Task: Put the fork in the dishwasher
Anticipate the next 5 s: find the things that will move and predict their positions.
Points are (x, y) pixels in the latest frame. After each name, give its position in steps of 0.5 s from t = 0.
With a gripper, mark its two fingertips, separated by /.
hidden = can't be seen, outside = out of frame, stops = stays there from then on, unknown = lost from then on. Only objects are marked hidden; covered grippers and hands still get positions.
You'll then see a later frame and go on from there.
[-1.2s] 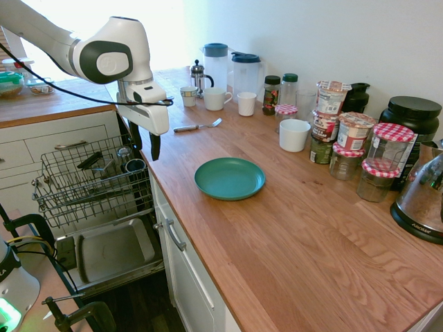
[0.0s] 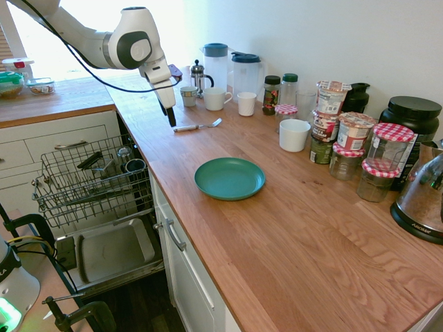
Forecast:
silver fork: (197, 127) (197, 127) (197, 127) (197, 127) (197, 127) (197, 127) (197, 126) (196, 123) (175, 112) (136, 108) (106, 114)
gripper: (173, 126)/(166, 116) (187, 123)/(183, 114) (198, 126)/(194, 118) (200, 129)/(196, 122) (201, 131)/(198, 123) (200, 130)/(198, 123) (200, 129)/(199, 125) (200, 126)/(199, 126) (185, 112)/(185, 112) (138, 105)/(138, 105) (102, 116)/(102, 115)

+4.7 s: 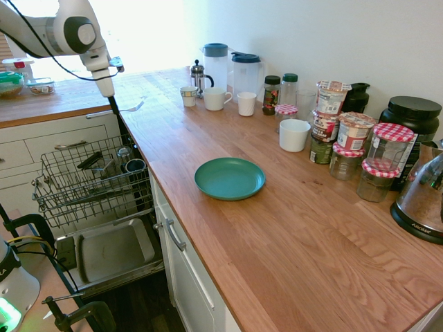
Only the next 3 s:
silver fork: (115, 111) (99, 116) (90, 139) (82, 164) (90, 178) (92, 184) (94, 191)
gripper: (115, 112)/(115, 112) (101, 117)/(101, 116) (86, 141)/(86, 141) (84, 164)/(84, 164) (92, 178)/(92, 178) (94, 183)/(94, 182) (96, 182)/(96, 182)

